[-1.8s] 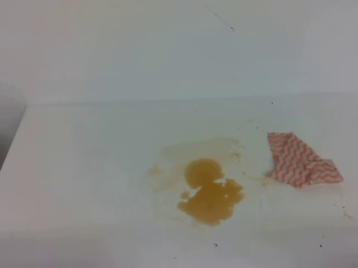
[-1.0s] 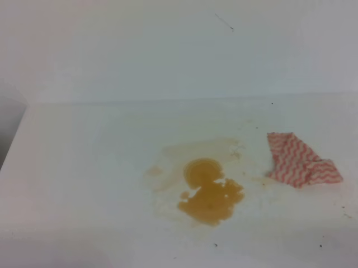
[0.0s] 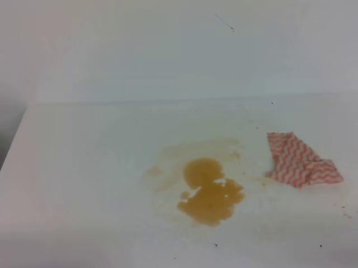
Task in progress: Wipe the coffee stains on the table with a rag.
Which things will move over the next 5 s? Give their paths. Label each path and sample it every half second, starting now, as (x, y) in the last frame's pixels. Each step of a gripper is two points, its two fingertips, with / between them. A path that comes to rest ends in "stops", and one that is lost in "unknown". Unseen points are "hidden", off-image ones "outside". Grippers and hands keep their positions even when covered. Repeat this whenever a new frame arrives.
robot's right gripper: outside outside outside outside outside outside outside (330, 135)/(351, 133) (290, 154)/(332, 143) (280, 172)/(315, 154) (286, 179)/(297, 174)

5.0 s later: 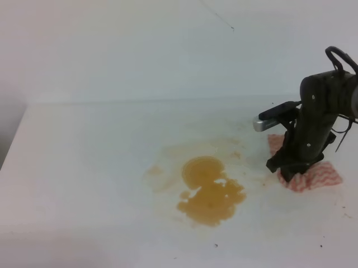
pink and white striped rag: (300, 165) (267, 177) (233, 189) (212, 198) (195, 182) (179, 212) (201, 201) (228, 179) (223, 174) (184, 181) (197, 167)
robot's right gripper: (286, 179)/(297, 174) (257, 185)/(257, 185) (219, 200)/(219, 200) (199, 216)/(199, 216) (187, 185)/(188, 185) (168, 211)/(168, 211) (189, 214)/(189, 214) (235, 187)/(236, 187) (218, 177)/(218, 177) (173, 185)/(174, 185) (165, 186)/(165, 186)

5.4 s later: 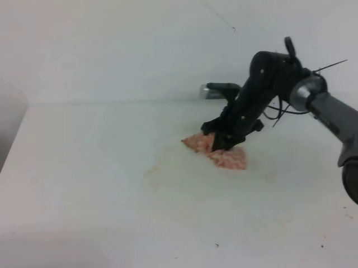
pink and white striped rag: (217, 151) (268, 127) (304, 103) (339, 79) (317, 138) (292, 170) (284, 186) (281, 194) stops
robot's right gripper: (221, 154)/(221, 154) (272, 110)/(272, 110) (311, 42)/(313, 41) (353, 62)/(355, 61) (328, 128)/(329, 127) (291, 159)/(303, 156) (281, 137)/(316, 126) (324, 79)/(326, 78) (331, 71)/(332, 70) outside outside

